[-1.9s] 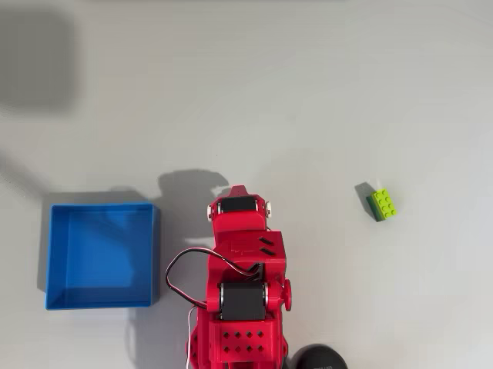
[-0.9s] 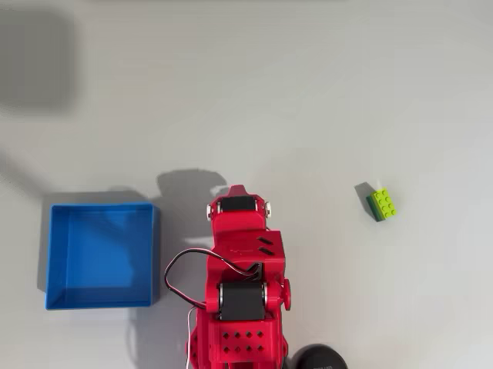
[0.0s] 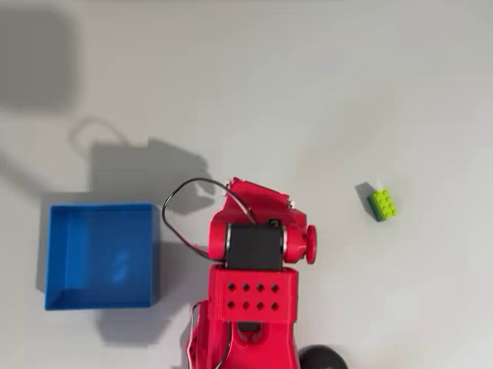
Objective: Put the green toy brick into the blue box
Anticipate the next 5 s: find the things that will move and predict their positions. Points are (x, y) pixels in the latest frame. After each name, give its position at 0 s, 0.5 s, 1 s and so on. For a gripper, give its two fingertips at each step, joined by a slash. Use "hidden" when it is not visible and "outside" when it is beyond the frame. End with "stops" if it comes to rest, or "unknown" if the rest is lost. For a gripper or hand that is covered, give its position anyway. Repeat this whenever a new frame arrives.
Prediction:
green toy brick: (381, 204) hidden hidden hidden (381, 204) (381, 204) (381, 204) (381, 204) hidden hidden (347, 176)
red robot gripper: (259, 213)/(263, 205) (297, 206)/(305, 201) (340, 204)/(350, 200) (377, 211)/(390, 204) (391, 214)/(423, 196) (388, 215)/(429, 194) (382, 217)/(422, 197) (374, 218)/(408, 200) (366, 211)/(391, 198) (353, 197)/(375, 185) (341, 182)/(358, 172)

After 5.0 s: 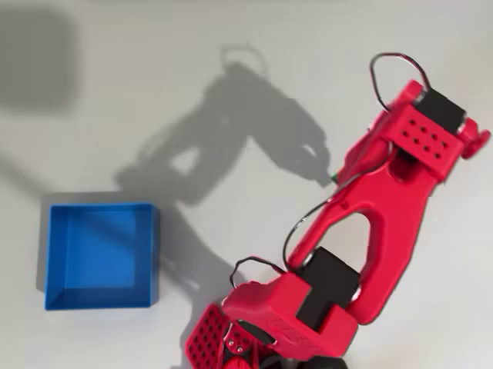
green toy brick: (347, 176) hidden hidden hidden hidden hidden hidden (122, 226) stops
red robot gripper: (341, 182)/(358, 172) (264, 193)/(281, 183) (187, 204)/(203, 195) (137, 220)/(150, 208) (110, 237)/(121, 219) (117, 233)/(133, 208) (154, 200)/(165, 182) (191, 168)/(198, 156) (212, 165)/(214, 156) (225, 188)/(225, 181) (229, 205)/(229, 200)

